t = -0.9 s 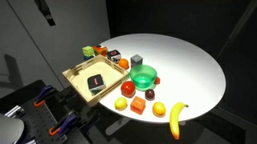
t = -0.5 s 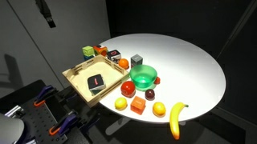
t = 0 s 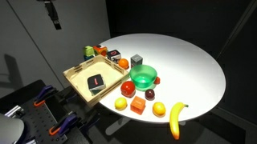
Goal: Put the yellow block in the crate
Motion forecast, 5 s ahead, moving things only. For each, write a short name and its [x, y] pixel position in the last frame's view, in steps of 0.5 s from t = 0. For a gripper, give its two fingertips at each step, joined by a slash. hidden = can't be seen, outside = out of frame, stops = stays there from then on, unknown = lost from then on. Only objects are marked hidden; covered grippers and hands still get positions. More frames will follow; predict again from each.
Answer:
gripper: [59, 30]/[58, 29] [66, 31]/[64, 28] [73, 32]/[69, 29] [73, 32]/[69, 29] [78, 35]/[74, 30] [82, 39]/[75, 34] [86, 44]/[78, 40] [86, 47]/[79, 44] [88, 50]/[81, 47] [90, 51]/[83, 48] [92, 52]/[87, 50]

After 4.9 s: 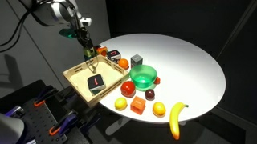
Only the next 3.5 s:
yellow-green block: [89, 52] [91, 51] [92, 54] [94, 61] [95, 63] stops
gripper: [92, 52]/[86, 50] [92, 52]/[89, 51] [94, 52]/[90, 50] [95, 56]/[91, 53] [93, 54]/[88, 49] [85, 50]/[81, 45] [82, 44]/[77, 40] unknown

